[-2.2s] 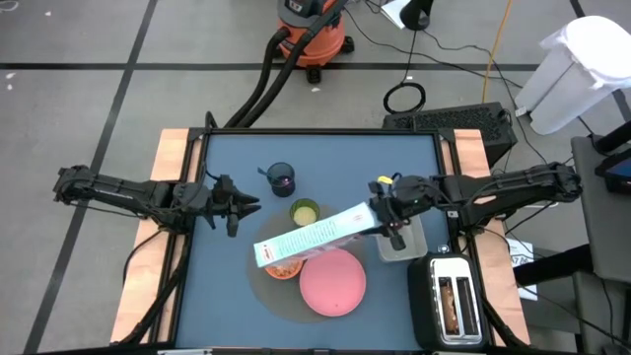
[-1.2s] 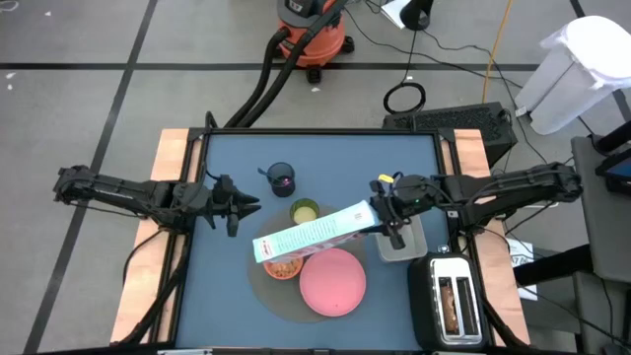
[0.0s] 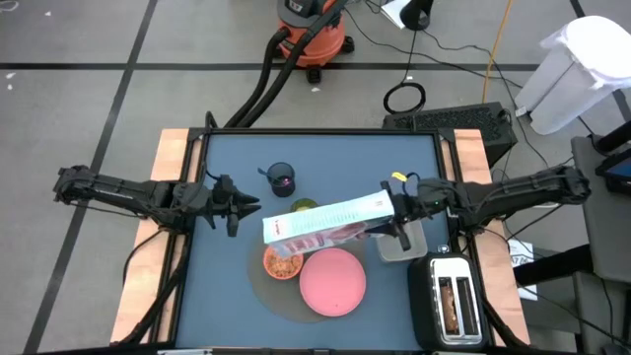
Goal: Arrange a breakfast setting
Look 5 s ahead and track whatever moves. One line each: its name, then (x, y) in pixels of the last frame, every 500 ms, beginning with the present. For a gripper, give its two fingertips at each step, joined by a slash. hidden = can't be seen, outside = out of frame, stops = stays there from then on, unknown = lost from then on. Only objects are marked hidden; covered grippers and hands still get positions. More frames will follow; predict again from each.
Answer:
light blue cereal box: (330, 224) (349, 218) (368, 209) (388, 200) (399, 193) (398, 192) (397, 190) (386, 186) (379, 181) (383, 180) (381, 167)
robot's left gripper: (260, 201)/(261, 207) (260, 201)/(261, 207) (262, 199)/(263, 205) (268, 192)/(269, 199) (279, 185)/(280, 193) (280, 184)/(281, 194) (279, 176)/(280, 197) (293, 170)/(296, 193) (330, 174)/(335, 197) (350, 174)/(355, 198) (356, 182)/(361, 207)
robot's right gripper: (365, 230)/(362, 219) (372, 228)/(369, 217) (391, 219)/(386, 207) (409, 211)/(406, 197) (406, 212)/(403, 198) (406, 212)/(403, 198) (403, 209)/(400, 195) (391, 206)/(389, 192) (383, 199)/(382, 185) (383, 200)/(383, 185) (385, 192)/(385, 178)

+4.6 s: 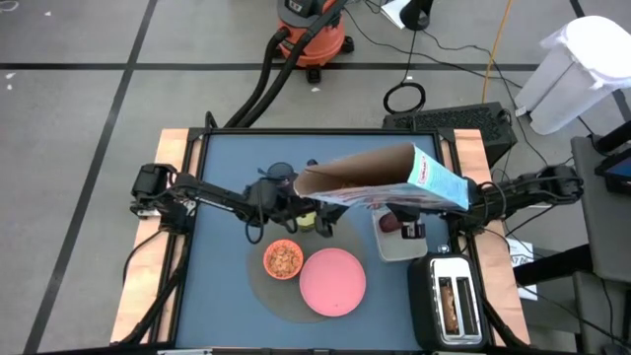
light blue cereal box: (385, 180) (380, 164) (369, 174) (363, 179) (363, 175) (362, 170) (362, 166) (362, 162) (362, 158) (359, 148) (341, 124)
robot's left gripper: (353, 177)/(357, 201) (356, 182)/(361, 207) (356, 182)/(360, 206) (356, 182)/(360, 206) (355, 181)/(359, 205) (356, 187)/(358, 199) (356, 188)/(358, 198) (356, 187)/(358, 198) (352, 183)/(353, 194) (350, 180)/(352, 189) (335, 158)/(338, 166)
robot's right gripper: (385, 199)/(384, 185) (382, 192)/(382, 178) (377, 203)/(376, 189) (370, 201)/(370, 188) (369, 202)/(369, 188) (370, 202)/(369, 188) (370, 202)/(369, 188) (366, 212)/(365, 184) (371, 217)/(369, 187) (387, 217)/(384, 188) (389, 216)/(387, 187)

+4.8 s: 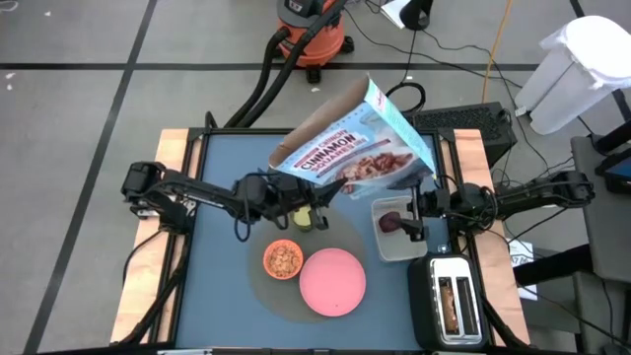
light blue cereal box: (355, 139) (319, 101) (263, 80) (231, 100) (226, 120) (229, 129) (234, 135) stops
robot's left gripper: (345, 171)/(347, 180) (310, 135)/(316, 142) (251, 116)/(259, 120) (229, 131)/(235, 133) (224, 149)/(230, 149) (228, 158)/(234, 159) (233, 164)/(239, 166) (233, 164)/(239, 166) (233, 165)/(241, 167) (229, 163)/(244, 168) (228, 163)/(245, 168)

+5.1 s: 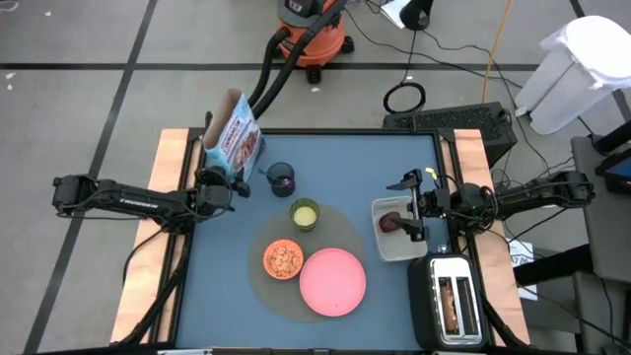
robot's left gripper: (228, 163)/(245, 168) (228, 163)/(245, 168) (226, 160)/(247, 167) (221, 149)/(244, 156) (216, 141)/(240, 147) (211, 137)/(235, 142) (204, 134)/(228, 137) (202, 130)/(224, 135) (198, 113)/(219, 118) (233, 130)/(248, 148) (249, 156)/(259, 176)

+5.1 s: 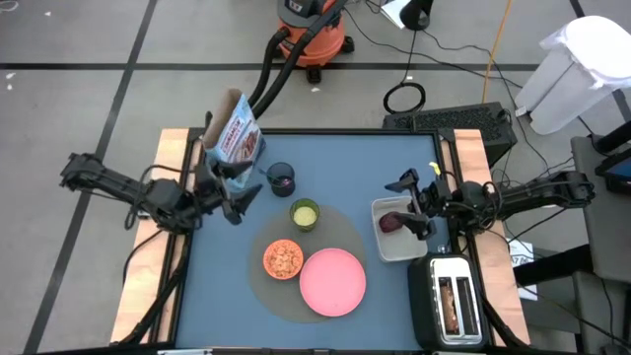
robot's left gripper: (254, 162)/(263, 185) (276, 182)/(286, 207) (280, 186)/(291, 210) stops
robot's right gripper: (393, 213)/(385, 187) (372, 214)/(367, 191) (382, 211)/(384, 195) (407, 229)/(414, 224) (421, 259)/(439, 259) (431, 286)/(454, 281) (443, 309)/(468, 301) (435, 305)/(457, 296) stops

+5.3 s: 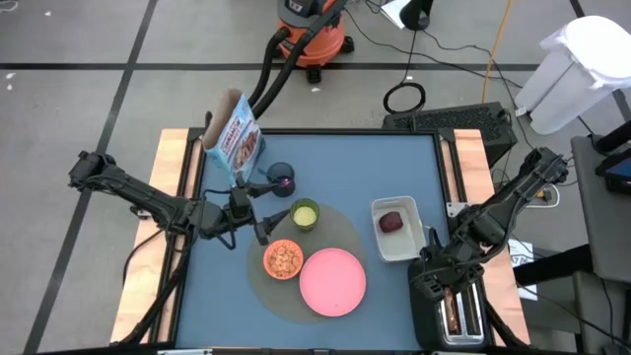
robot's left gripper: (279, 186)/(291, 211) (279, 186)/(291, 211) (279, 186)/(291, 211) (279, 186)/(291, 211) (279, 186)/(291, 211) (279, 186)/(291, 211) (279, 186)/(291, 211) (279, 186)/(291, 211) (279, 186)/(291, 211) (280, 187)/(291, 211) (307, 198)/(315, 224)
robot's right gripper: (433, 307)/(454, 296) (432, 306)/(455, 297) (433, 306)/(454, 297) (441, 300)/(454, 295) (444, 297)/(454, 293) (445, 296)/(452, 294) (445, 297)/(450, 295) (447, 296)/(448, 296) (448, 295)/(449, 295) (449, 289)/(450, 289) (449, 289)/(450, 289)

